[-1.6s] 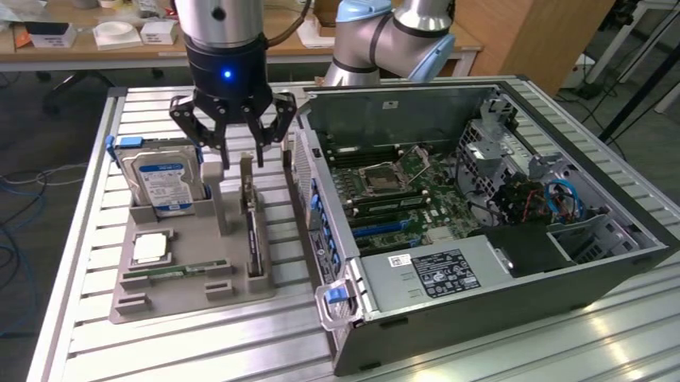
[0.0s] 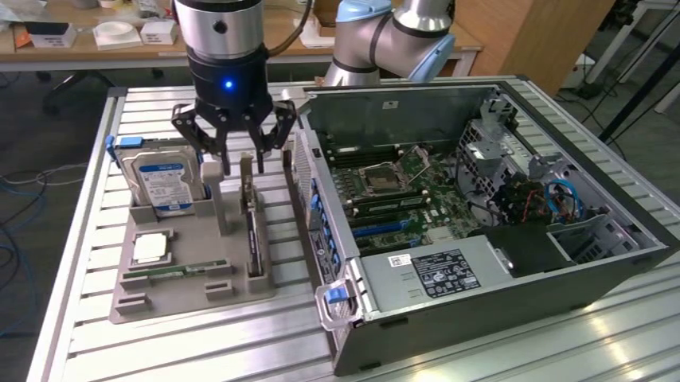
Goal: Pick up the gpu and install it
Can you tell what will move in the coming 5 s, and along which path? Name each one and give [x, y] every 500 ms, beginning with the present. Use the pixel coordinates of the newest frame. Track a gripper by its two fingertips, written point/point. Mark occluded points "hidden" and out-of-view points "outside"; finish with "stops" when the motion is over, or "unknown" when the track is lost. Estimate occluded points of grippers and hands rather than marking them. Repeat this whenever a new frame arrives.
gripper: [259, 170]/[229, 173] [259, 172]/[230, 174] [259, 174]/[230, 176] [259, 175]/[230, 177] [259, 176]/[230, 178] [260, 177]/[230, 179] [260, 177]/[230, 180] [260, 179]/[231, 181] [260, 182]/[231, 184] [261, 185]/[231, 187] [261, 187]/[231, 190]

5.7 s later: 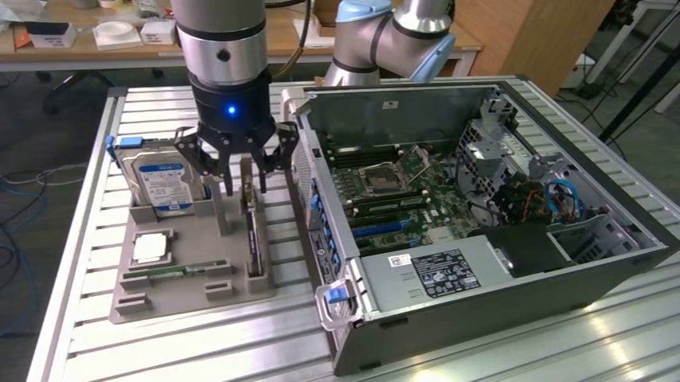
gripper: [262, 190]/[232, 193] [262, 192]/[232, 194] [262, 193]/[232, 196] [262, 194]/[232, 197] [262, 196]/[233, 198] [262, 198]/[233, 201] [263, 203]/[234, 206] [264, 207]/[234, 210] [264, 211]/[235, 214] [264, 214]/[235, 217] [265, 218]/[236, 221]

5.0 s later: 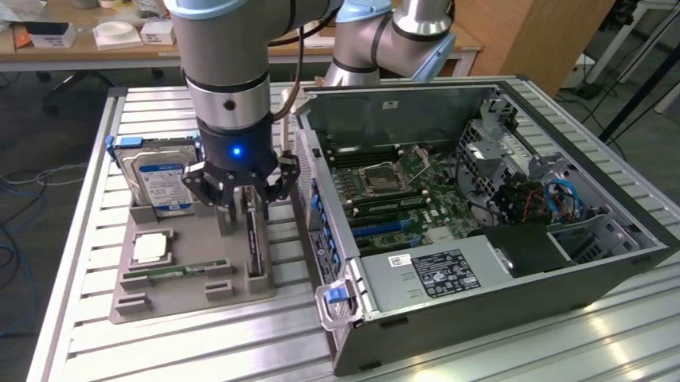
gripper: [265, 218]/[236, 221] [265, 220]/[236, 223] [265, 223]/[237, 226] [265, 225]/[237, 228] [266, 228]/[237, 231] [266, 230]/[238, 233] [266, 231]/[238, 235] [266, 232]/[238, 235] [265, 232]/[239, 235] stops

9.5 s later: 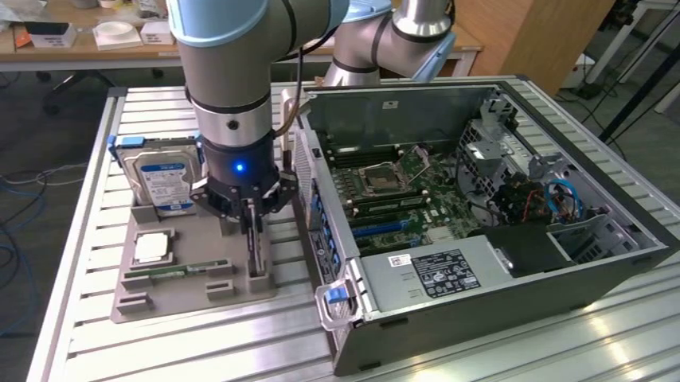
gripper: [258, 230]/[246, 231] [258, 228]/[246, 229] [258, 226]/[246, 227] [258, 224]/[246, 225] [257, 222]/[245, 223] [257, 220]/[245, 222] [257, 219]/[245, 220] [257, 218]/[245, 219] stops

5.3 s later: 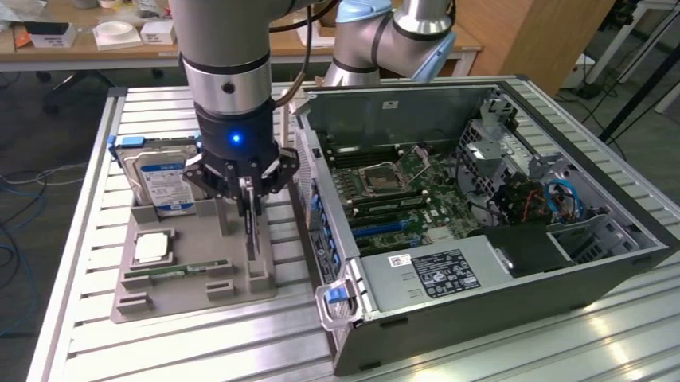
graphics card: [252, 216] [251, 215] [251, 214] [251, 213] [251, 211] [250, 210] [250, 208] [249, 207] [249, 205] stops
gripper: [257, 213]/[244, 214] [256, 211]/[244, 212] [256, 210]/[244, 211] [256, 208]/[244, 210] [256, 207]/[243, 208] [256, 206]/[243, 207] [256, 204]/[243, 205] [256, 201]/[243, 203] [255, 199]/[242, 200] stops

